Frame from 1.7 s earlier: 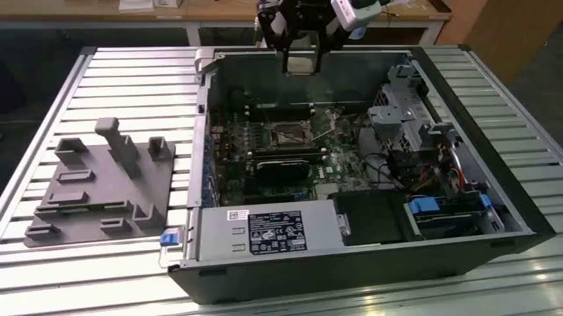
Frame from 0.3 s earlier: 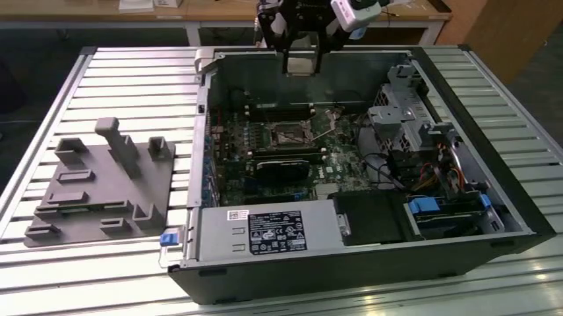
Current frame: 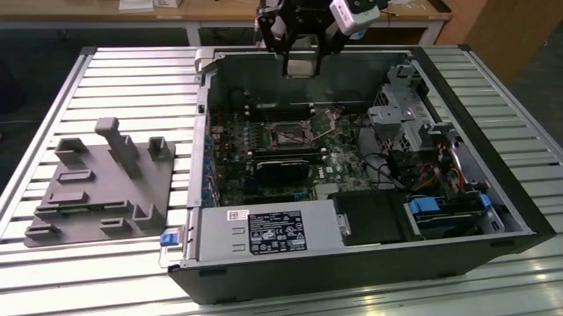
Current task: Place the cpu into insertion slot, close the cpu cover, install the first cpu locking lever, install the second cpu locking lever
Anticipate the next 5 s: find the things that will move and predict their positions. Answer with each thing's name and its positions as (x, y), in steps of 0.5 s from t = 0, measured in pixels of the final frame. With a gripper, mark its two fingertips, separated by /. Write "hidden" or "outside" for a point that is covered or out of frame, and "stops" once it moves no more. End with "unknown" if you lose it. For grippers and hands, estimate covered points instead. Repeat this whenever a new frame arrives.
square silver CPU: (300, 68) (300, 73) (300, 77) (299, 82) (299, 85) (299, 89) (299, 92) (299, 97) (298, 101) (297, 104) (296, 109)
gripper: (313, 78)/(287, 78) (313, 82)/(287, 83) (312, 87)/(287, 87) (311, 91)/(286, 91) (310, 95)/(286, 96) (310, 98)/(286, 99) (311, 101)/(287, 102) (310, 104)/(287, 105) (309, 107)/(286, 109) (308, 111)/(285, 112) (307, 115)/(284, 116)

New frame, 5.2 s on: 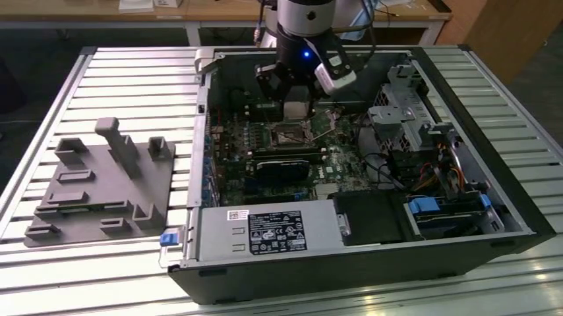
square silver CPU: (296, 110) (295, 113) (295, 117) (295, 119) stops
gripper: (307, 116)/(284, 117) (306, 119)/(283, 121) (306, 122)/(283, 123) (305, 125)/(283, 125) (306, 126)/(284, 125) (306, 127)/(284, 125) (307, 128)/(285, 124) stops

